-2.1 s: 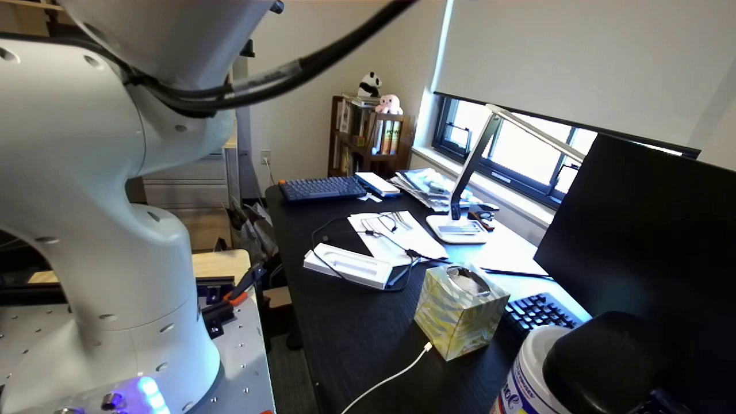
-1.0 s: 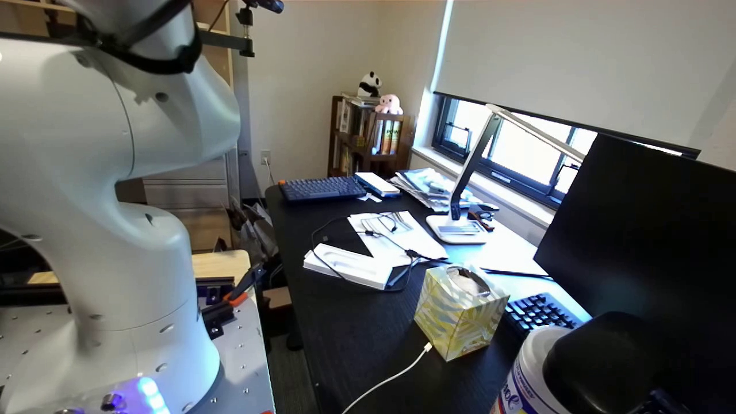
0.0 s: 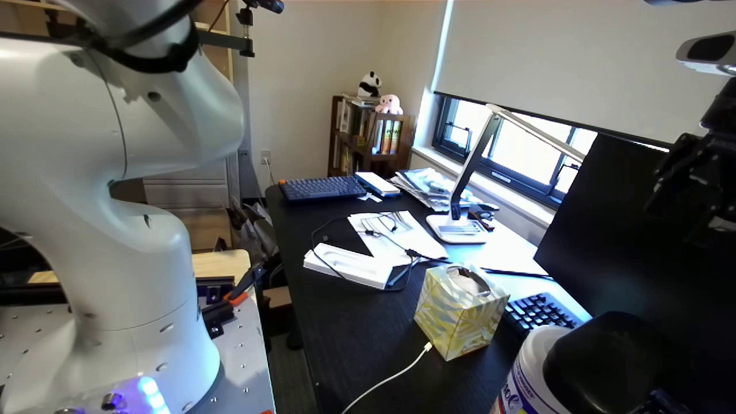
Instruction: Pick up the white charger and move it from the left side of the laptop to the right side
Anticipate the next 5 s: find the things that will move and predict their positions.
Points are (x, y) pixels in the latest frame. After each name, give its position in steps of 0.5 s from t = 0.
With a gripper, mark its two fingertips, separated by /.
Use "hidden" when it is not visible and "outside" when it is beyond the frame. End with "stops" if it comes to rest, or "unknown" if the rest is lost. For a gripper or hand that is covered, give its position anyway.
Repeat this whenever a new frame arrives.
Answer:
gripper: (656, 216)/(696, 245) (626, 194)/(637, 219) (539, 192)/(540, 214) (521, 199)/(505, 218) (460, 226)/(421, 239) (460, 233)/(417, 246) (473, 248)/(423, 252) (457, 290)/(409, 287) (454, 296)/(407, 296) (472, 284)/(424, 285) (486, 273)/(434, 272)

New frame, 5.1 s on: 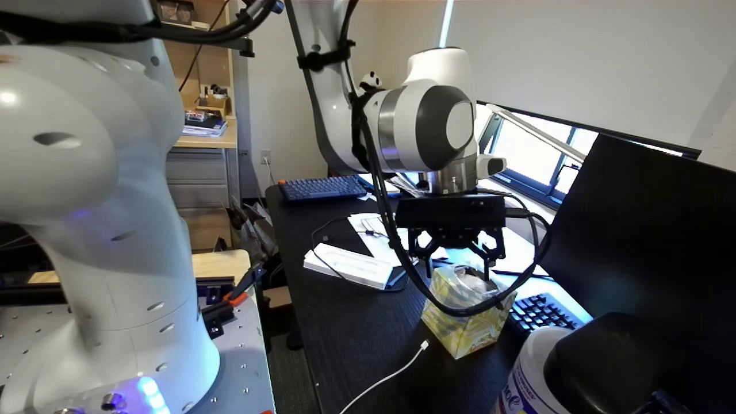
gripper: (484, 278)/(433, 275) (429, 308)/(384, 300) (413, 319)/(370, 307) (421, 317)/(379, 302) (423, 340)/(385, 314) (419, 358)/(385, 326) (405, 385)/(374, 348) (411, 388)/(384, 348) (412, 378)/(389, 350) (400, 367)/(392, 357) (395, 364)/(393, 361)

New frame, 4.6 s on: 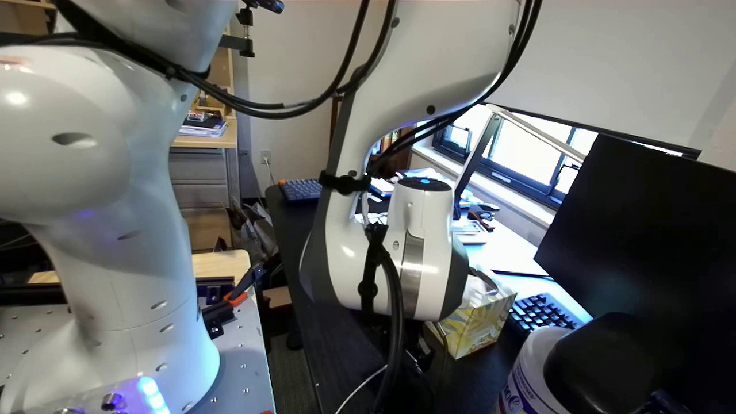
gripper: (399, 365)/(394, 359) (396, 361)/(394, 358) (404, 353)/(393, 341) (404, 363)/(377, 334) (397, 365)/(371, 337) (390, 362)/(377, 348) (400, 372)/(373, 342) (400, 376)/(367, 340) (393, 373)/(375, 353) (388, 366)/(386, 364) (385, 364)/(384, 363)

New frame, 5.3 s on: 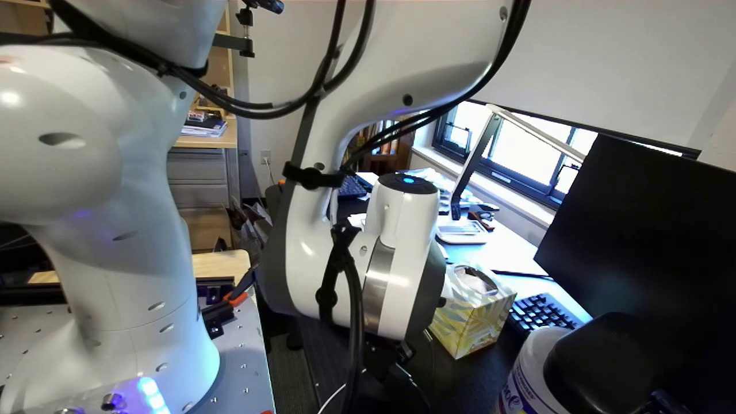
white charger cable: (367, 369) hidden hidden hidden hidden hidden hidden (398, 361) (405, 331) (421, 322) (420, 320)
gripper: (374, 363)/(373, 363) (383, 413)/(382, 412) outside outside outside outside outside (432, 342)/(431, 342) (443, 283)/(442, 283) (478, 261)/(477, 260) (473, 262)/(472, 261)

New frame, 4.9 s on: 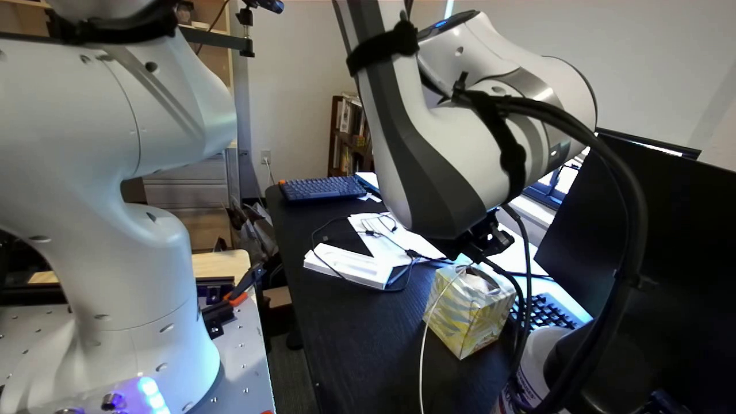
white charger cable: (434, 319) (384, 323) (363, 326) (363, 326) (357, 323) (342, 319) (358, 326) (370, 359) hidden hidden hidden
gripper: (479, 260)/(478, 259) (415, 278)/(415, 278) (385, 289)/(384, 288) (391, 283)/(390, 283) (389, 283)/(388, 283) (366, 280)/(366, 279) (401, 302)/(401, 302) (422, 362)/(422, 361) outside outside outside

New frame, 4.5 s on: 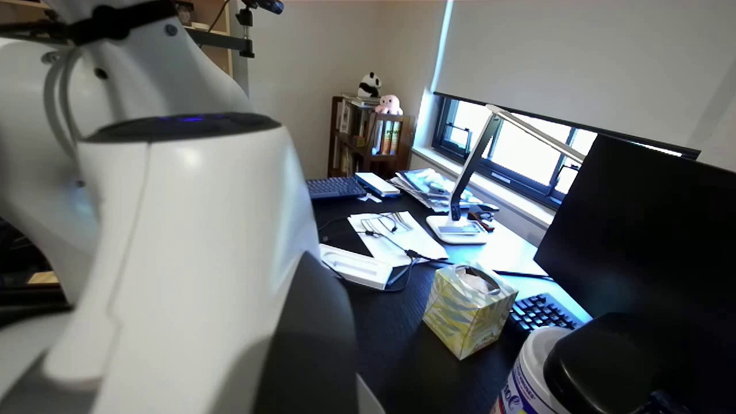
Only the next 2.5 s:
yellow patterned tissue box: (468, 309) (460, 304) (453, 299) hidden hidden hidden
gripper: outside outside outside outside (433, 413)/(403, 348) (395, 306)/(361, 274)

